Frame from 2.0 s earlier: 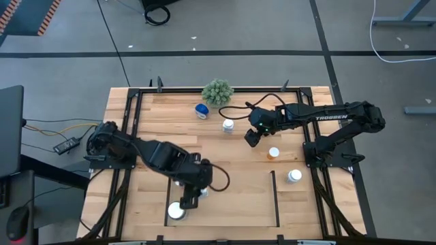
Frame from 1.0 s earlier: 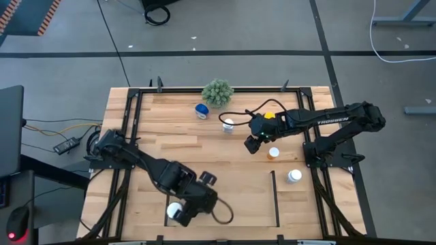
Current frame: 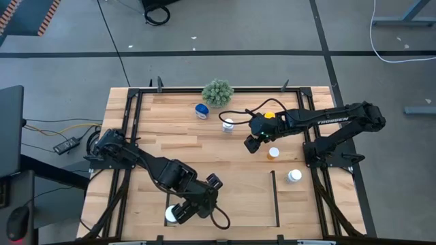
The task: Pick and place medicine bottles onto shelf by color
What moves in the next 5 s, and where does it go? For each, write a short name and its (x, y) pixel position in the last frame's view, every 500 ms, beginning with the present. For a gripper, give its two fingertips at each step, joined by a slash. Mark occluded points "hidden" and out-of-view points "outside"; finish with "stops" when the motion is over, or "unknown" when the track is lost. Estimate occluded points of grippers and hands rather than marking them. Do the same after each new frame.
robot's left gripper: (212, 201)/(203, 210) (214, 198)/(203, 209) (223, 185)/(215, 198) (205, 169)/(205, 181) (191, 177)/(191, 186) (176, 195)/(176, 198) (153, 210)/(153, 210) (160, 212)/(160, 212) (168, 213)/(168, 213) (163, 204)/(163, 205) (166, 187)/(166, 190)
robot's right gripper: (246, 142)/(255, 134) (246, 142)/(255, 135) (246, 150)/(254, 141) (236, 172)/(239, 160) (241, 183)/(244, 170) (241, 182)/(243, 169) (242, 184)/(243, 171) (242, 184)/(243, 170) (242, 184)/(243, 170) (242, 185)/(243, 171) (232, 188)/(233, 173)

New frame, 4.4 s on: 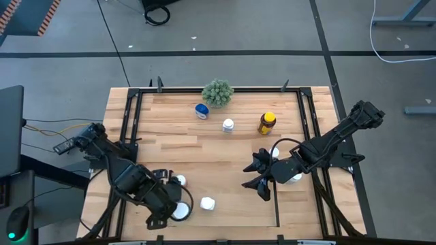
robot's left gripper: (167, 205)/(167, 206) (164, 191)/(164, 194) (174, 170)/(174, 172) (176, 159)/(177, 161) (176, 153)/(177, 154) (178, 148)/(178, 149) (179, 145)/(179, 146) stops
robot's right gripper: (242, 185)/(243, 171) (235, 187)/(236, 172) (222, 188)/(225, 174) (212, 186)/(214, 170) (210, 186)/(210, 180) (211, 190)/(211, 190) (211, 193)/(211, 193) (210, 196)/(210, 196) (206, 195)/(206, 195) (208, 199)/(207, 199) (209, 204)/(209, 203)

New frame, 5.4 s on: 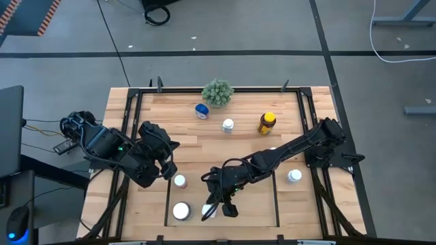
robot's right gripper: (207, 204)/(207, 204) (206, 204)/(206, 204) (206, 206)/(206, 206) (213, 198)/(213, 198) (223, 214)/(223, 214) (216, 210)/(216, 210) (213, 204)/(213, 204) (210, 177)/(210, 177) (216, 144)/(217, 143) (223, 127)/(228, 122) (227, 123)/(232, 113)

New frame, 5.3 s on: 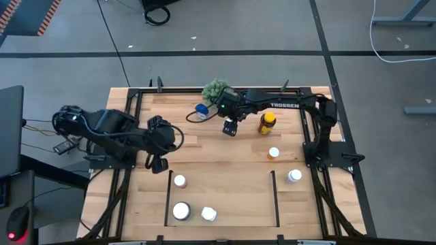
white square bottle: (228, 126) (228, 126) (228, 126) (226, 125) hidden (222, 127) (214, 135) (209, 160) (205, 170) (203, 175) (205, 181)
robot's left gripper: (176, 147)/(176, 148) (162, 134)/(165, 141) (162, 126)/(167, 134) stops
robot's right gripper: (227, 125)/(231, 115) (227, 124)/(232, 115) (224, 124)/(229, 114) (225, 128)/(231, 119) (225, 126)/(230, 120) (225, 128)/(229, 123) (215, 137)/(218, 131) (210, 164)/(211, 155) (209, 172)/(209, 162) (206, 179)/(206, 169) (209, 184)/(209, 175)

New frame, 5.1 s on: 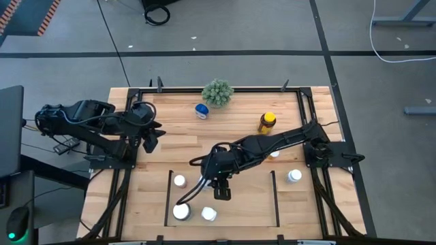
robot's right gripper: (209, 185)/(208, 176) (209, 186)/(209, 175) (209, 186)/(209, 175) (210, 187)/(210, 175) (212, 188)/(211, 174) (219, 191)/(217, 178) (218, 175)/(218, 162) (213, 176)/(213, 162) (209, 177)/(209, 163) (207, 173)/(209, 159) (212, 145)/(219, 135)

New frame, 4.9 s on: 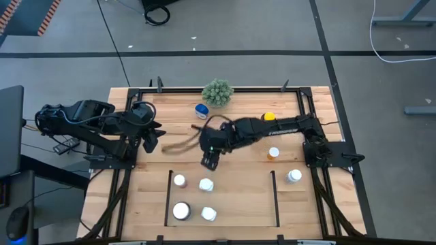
robot's left gripper: (162, 126)/(166, 132) (162, 126)/(166, 133) (161, 126)/(165, 133) (160, 120)/(165, 126) (160, 116)/(165, 121) stops
robot's right gripper: (206, 152)/(212, 142) (230, 125)/(238, 117) (238, 120)/(242, 109) (250, 117)/(254, 107) (267, 117)/(272, 107) (266, 122)/(270, 110) (268, 126)/(272, 114) (265, 124)/(270, 112) (266, 122)/(271, 111) (266, 123)/(271, 115) (262, 123)/(266, 114)

